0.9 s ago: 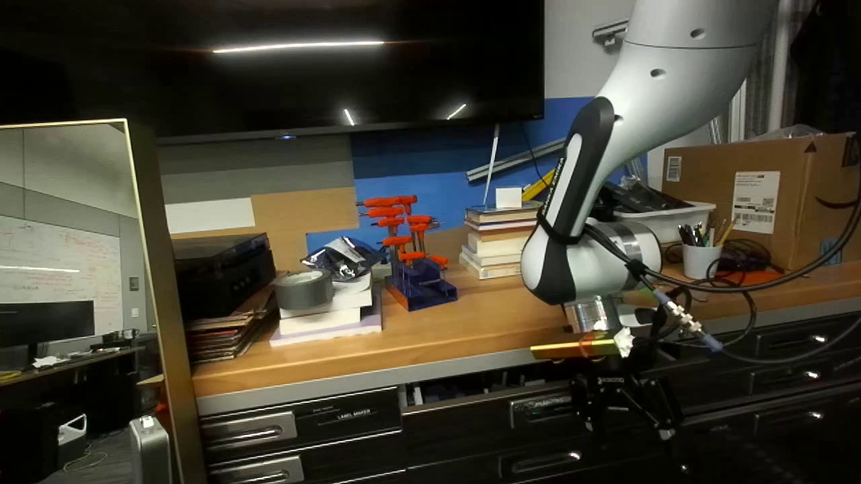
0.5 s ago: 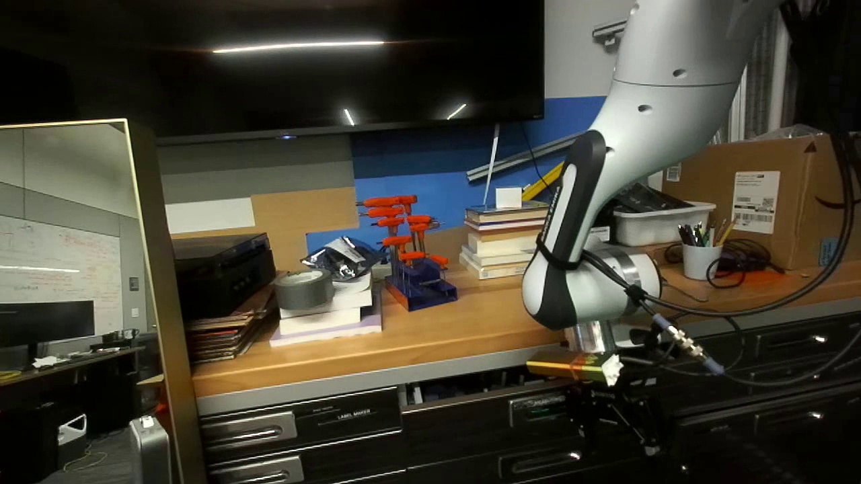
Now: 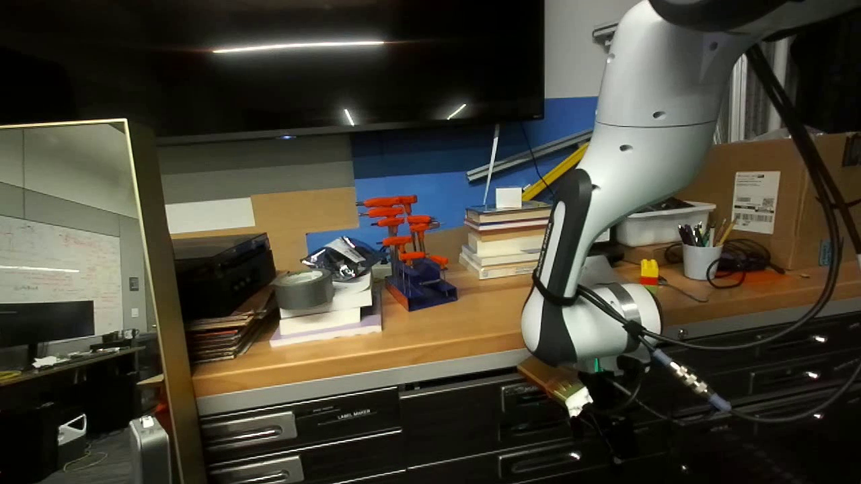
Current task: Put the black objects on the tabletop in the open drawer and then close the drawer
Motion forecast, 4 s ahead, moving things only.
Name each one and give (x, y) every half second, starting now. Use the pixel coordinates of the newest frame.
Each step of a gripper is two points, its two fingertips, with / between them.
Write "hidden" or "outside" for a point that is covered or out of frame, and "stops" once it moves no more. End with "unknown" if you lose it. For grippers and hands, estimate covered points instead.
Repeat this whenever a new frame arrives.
gripper: (616, 471)/(579, 441) (597, 466)/(569, 431) (598, 469)/(567, 434) (618, 436)/(572, 413) (631, 381)/(576, 370) (639, 334)/(583, 330) (683, 295)/(627, 299) (731, 263)/(675, 274) (736, 246)/(678, 251)

